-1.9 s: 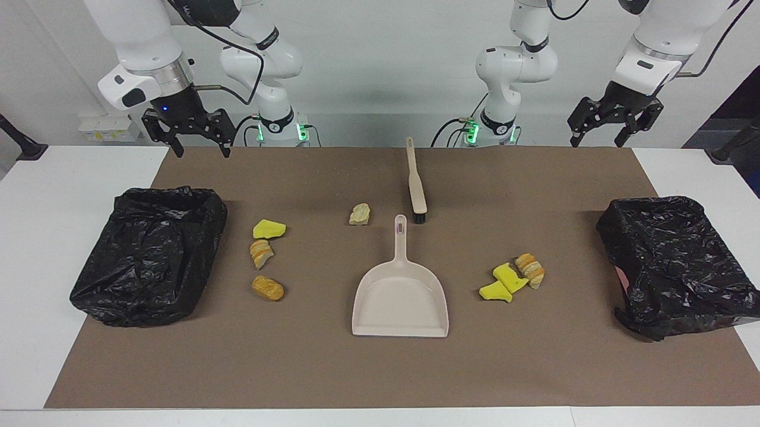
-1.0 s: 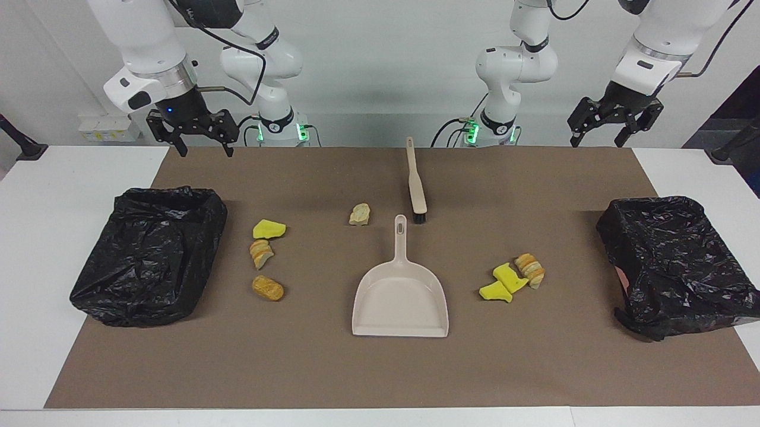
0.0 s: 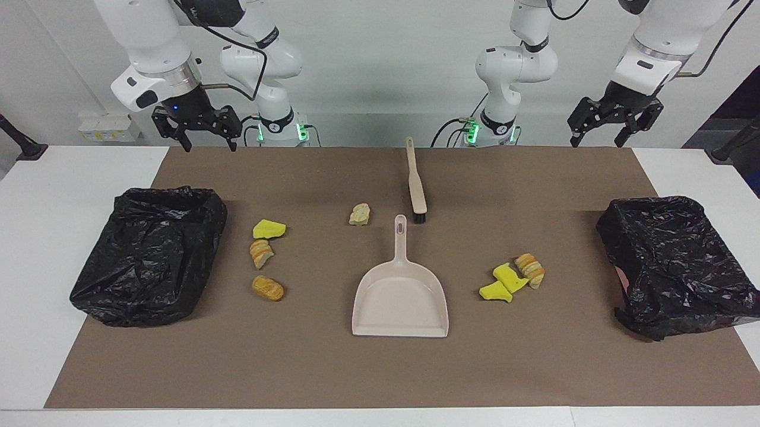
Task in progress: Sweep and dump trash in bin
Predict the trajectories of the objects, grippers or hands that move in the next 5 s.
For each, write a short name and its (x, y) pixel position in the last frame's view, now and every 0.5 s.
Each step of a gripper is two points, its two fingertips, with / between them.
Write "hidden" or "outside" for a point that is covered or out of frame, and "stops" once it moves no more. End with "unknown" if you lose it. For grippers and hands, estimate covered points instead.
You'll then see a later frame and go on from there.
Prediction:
beige dustpan: (400, 291) (400, 291) (400, 291) (400, 291) (400, 291) (400, 291) (400, 291) (400, 291) (404, 294) (400, 290) (388, 276)
robot's left gripper: (576, 144)/(617, 144) (576, 144)/(617, 144) (566, 145)/(607, 145) (526, 144)/(563, 146) (492, 140)/(526, 144) (479, 141)/(511, 146) (478, 143)/(510, 148) (473, 143)/(506, 149) (457, 146)/(488, 151) (435, 146)/(466, 150) (410, 156)/(439, 159)
robot's right gripper: (191, 149)/(233, 149) (194, 150)/(236, 149) (239, 178)/(279, 175) (311, 222)/(348, 221) (369, 245)/(404, 245) (388, 247)/(421, 247) (387, 247)/(410, 247) (388, 241)/(406, 241) (386, 245)/(397, 245) (364, 237)/(376, 233) (333, 237)/(341, 229)

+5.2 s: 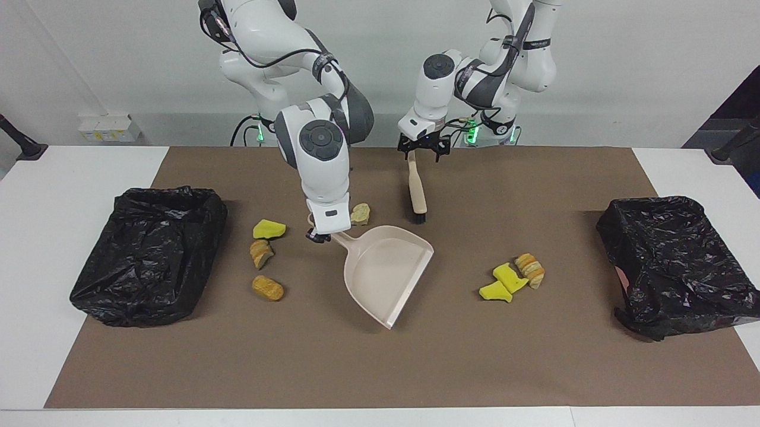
beige dustpan: (384, 272) (376, 259) (372, 254) (370, 253) (379, 252) (398, 249) stops
beige hand brush: (416, 185) (416, 185) (415, 186) (418, 190) (444, 200) (501, 216) (570, 246) (564, 268) (522, 269) (464, 255) (450, 245)
yellow sponge piece: (509, 278) (509, 278) (509, 278) (509, 278) (509, 278) (509, 278) (509, 278) (507, 278) (487, 279) (434, 273) (397, 263)
yellow sponge piece: (495, 292) (495, 292) (495, 292) (495, 292) (495, 292) (495, 292) (495, 292) (495, 292) (483, 297) (457, 297) (443, 287)
striped croissant piece: (530, 269) (530, 269) (530, 269) (530, 269) (530, 269) (530, 269) (530, 269) (527, 269) (500, 263) (442, 249) (408, 241)
robot's left gripper: (406, 159)/(435, 161) (401, 159)/(429, 161) (405, 161)/(421, 162) (410, 164)/(418, 164) (424, 169)/(432, 169) (485, 184)/(494, 184) (560, 209)/(569, 209) (558, 236)/(567, 237) (519, 235)/(528, 237) (460, 221)/(469, 223) (432, 204)/(440, 206)
robot's right gripper: (326, 239)/(333, 230) (318, 239)/(323, 229) (314, 242)/(317, 232) (315, 242)/(318, 232) (321, 244)/(323, 233) (348, 242)/(349, 232) stops

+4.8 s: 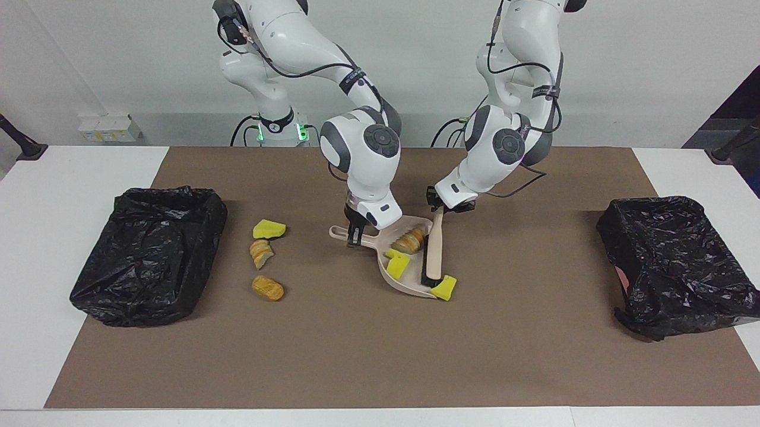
beige dustpan: (403, 253) (403, 253) (403, 253) (403, 253) (402, 253) (383, 257) (335, 259) (237, 249) (146, 230) (109, 228) (110, 222)
beige hand brush: (435, 246) (473, 244) (484, 256) (462, 262) (466, 243) (480, 226) (460, 206) (433, 191) (427, 189) (425, 188) (420, 187)
yellow sponge piece: (397, 263) (397, 263) (397, 263) (397, 263) (397, 264) (378, 268) (326, 270) (225, 261) (133, 239) (100, 236) (113, 232)
yellow sponge piece: (443, 287) (442, 287) (442, 287) (433, 282) (423, 276) (405, 280) (357, 283) (256, 272) (159, 248) (125, 246) (140, 245)
striped croissant piece: (408, 241) (408, 241) (408, 241) (408, 241) (408, 241) (391, 244) (346, 245) (255, 234) (169, 216) (150, 220) (184, 222)
robot's left gripper: (434, 210)/(442, 213) (458, 193)/(467, 196) (488, 233)/(497, 235) (464, 232)/(473, 234) (457, 208)/(466, 210) (484, 186)/(493, 185) (447, 173)/(456, 173) (424, 163)/(432, 163) (419, 162)/(427, 162) (416, 163)/(429, 163) (411, 162)/(436, 162)
robot's right gripper: (351, 246)/(352, 237) (351, 246)/(352, 237) (350, 246)/(352, 237) (350, 247)/(352, 237) (350, 247)/(351, 237) (341, 250)/(343, 241) (266, 246)/(271, 235) (165, 237)/(171, 226) (69, 212)/(77, 201) (19, 204)/(28, 193) (30, 192)/(38, 181)

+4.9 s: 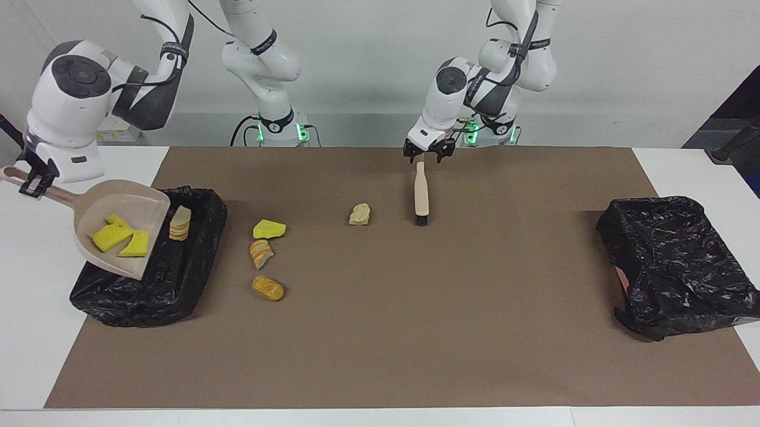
beige dustpan: (114, 224) (98, 217) (90, 213) (84, 209) (94, 206) (135, 202) (203, 212) (260, 238) (308, 272) (354, 285) (391, 298)
yellow sponge piece: (112, 234) (116, 227) (121, 227) (127, 227) (146, 233) (172, 242) (173, 248) stops
yellow sponge piece: (135, 244) (151, 247) stops
robot's left gripper: (411, 162)/(436, 162) (414, 171)/(442, 170) (473, 205)/(503, 201) (533, 201)/(566, 199) (572, 174)/(608, 172) (590, 147)/(630, 145) stops
robot's right gripper: (34, 196)/(41, 186) (20, 186)/(26, 174) (19, 182)/(23, 169) (16, 176)/(20, 163) (21, 173)/(25, 160) (58, 167)/(64, 156) (128, 189)/(134, 179) (192, 212)/(200, 203) (258, 230)/(269, 224) (338, 227)/(350, 225) (389, 247)/(400, 247)

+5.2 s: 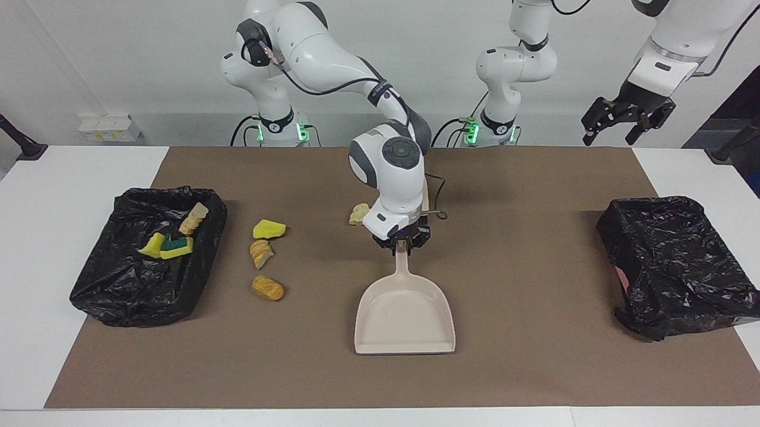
beige dustpan: (404, 307) (405, 307) (405, 307) (405, 307) (405, 307) (405, 307) (405, 307) (405, 307) (406, 312) (414, 305) (431, 281)
beige hand brush: (420, 187) (420, 187) hidden (420, 187) (420, 187) (420, 187) (420, 187) hidden hidden (373, 177) (316, 202)
robot's left gripper: (589, 143)/(628, 141) (589, 143)/(629, 142) (594, 175)/(636, 174) (529, 226)/(570, 226) (449, 253)/(487, 255) (413, 257)/(449, 260) (401, 254)/(435, 257) (389, 250)/(421, 253) (402, 253)/(413, 255) (450, 252)/(461, 258) (518, 245)/(526, 254)
robot's right gripper: (395, 253)/(407, 253) (384, 253)/(418, 252) (395, 210)/(429, 209) (410, 181)/(441, 181) (410, 169)/(434, 171) (408, 162)/(429, 164) (411, 162)/(429, 163) (415, 164)/(423, 164) (406, 149)/(413, 150) (378, 129)/(386, 130) (320, 153)/(328, 153)

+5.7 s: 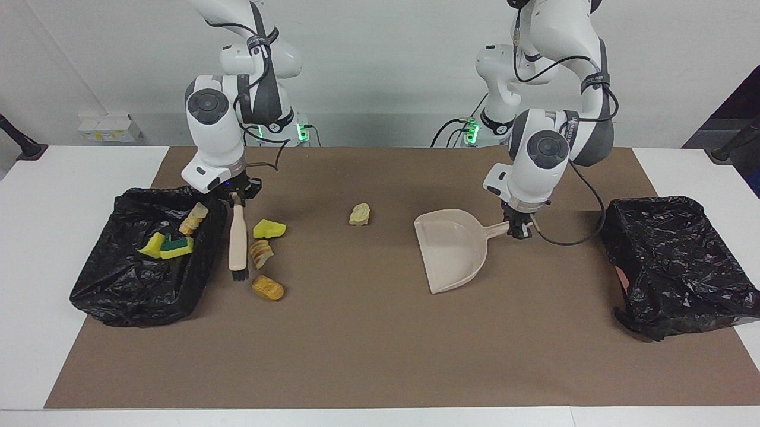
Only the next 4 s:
beige dustpan: (455, 247) (443, 238) stops
beige hand brush: (237, 237) (241, 242) (302, 243) (364, 240) (335, 245) (295, 256) (269, 284) (315, 277) (376, 244)
yellow sponge piece: (270, 229) (272, 228) (296, 221) (302, 221) (302, 221) (302, 221) (302, 221) hidden (302, 221)
striped croissant piece: (261, 253) (266, 253) (314, 251) (379, 249) (392, 247) (397, 247) (397, 247) (397, 247) (407, 235)
golden bread roll: (268, 287) (270, 288) (280, 295) (280, 295) (280, 295) (280, 295) (287, 294) (335, 280) (393, 245)
robot's left gripper: (507, 223)/(510, 233) (492, 214)/(496, 223) (488, 211)/(493, 220) stops
robot's right gripper: (233, 206)/(242, 205) (234, 212)/(243, 211) (299, 214)/(307, 213) (353, 210)/(362, 209) (361, 197)/(370, 195) (286, 221)/(296, 220) (254, 252)/(264, 250) (302, 245)/(310, 242) (356, 216)/(363, 212)

